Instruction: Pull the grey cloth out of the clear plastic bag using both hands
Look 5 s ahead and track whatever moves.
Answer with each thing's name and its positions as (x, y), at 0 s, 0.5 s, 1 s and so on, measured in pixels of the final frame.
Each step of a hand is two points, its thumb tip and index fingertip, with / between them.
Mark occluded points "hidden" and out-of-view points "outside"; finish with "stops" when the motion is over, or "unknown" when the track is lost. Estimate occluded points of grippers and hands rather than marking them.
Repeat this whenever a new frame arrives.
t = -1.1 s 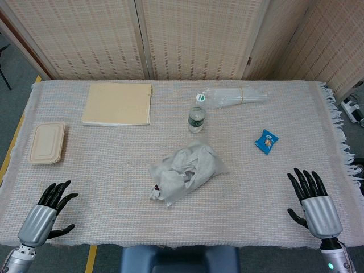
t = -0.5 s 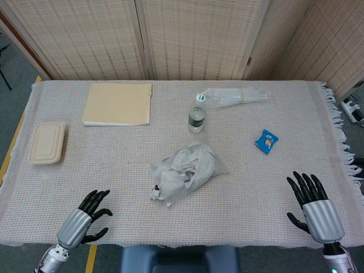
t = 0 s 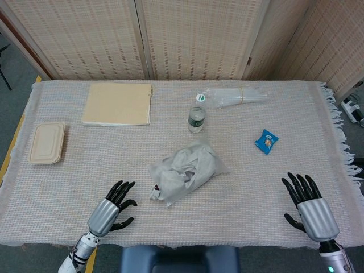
left robot hand: (133, 218)/(136, 205) (146, 209)/(149, 197) (153, 203)/(157, 194) (157, 200)/(160, 192) (158, 199)/(161, 193) (156, 200)/(159, 196) (153, 202)/(155, 199) (150, 202)/(152, 198) (147, 198)/(149, 194) (145, 195)/(147, 191) (143, 193)/(144, 189)
right robot hand: (285, 214)/(282, 179) (286, 213)/(283, 177) (287, 212)/(285, 176) (288, 211)/(287, 175) (289, 210)/(288, 174) (280, 205)/(278, 175) (258, 193)/(255, 176) (241, 183)/(241, 175) (230, 181)/(231, 172) (221, 179)/(220, 168) (216, 180)/(216, 172)

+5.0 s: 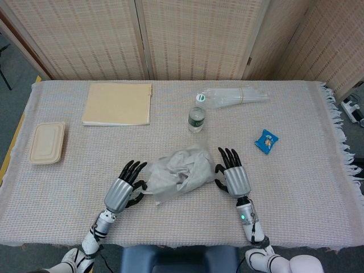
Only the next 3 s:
grey cloth: (179, 173) (179, 173) (179, 173) (179, 173) (171, 174) (160, 177) (160, 177)
clear plastic bag: (181, 172) (181, 172) (184, 173) (197, 170) (223, 163) (246, 161) (249, 164)
left robot hand: (143, 193)/(144, 189) (142, 193)/(143, 189) (138, 190)/(139, 186) (128, 185)/(129, 181) (106, 176)/(107, 172) (89, 178)/(89, 166) (91, 199)/(93, 167)
right robot hand: (216, 180)/(216, 172) (215, 176)/(216, 173) (219, 176)/(220, 172) (233, 170)/(234, 167) (261, 163)/(263, 160) (286, 169)/(289, 157) (289, 190)/(295, 157)

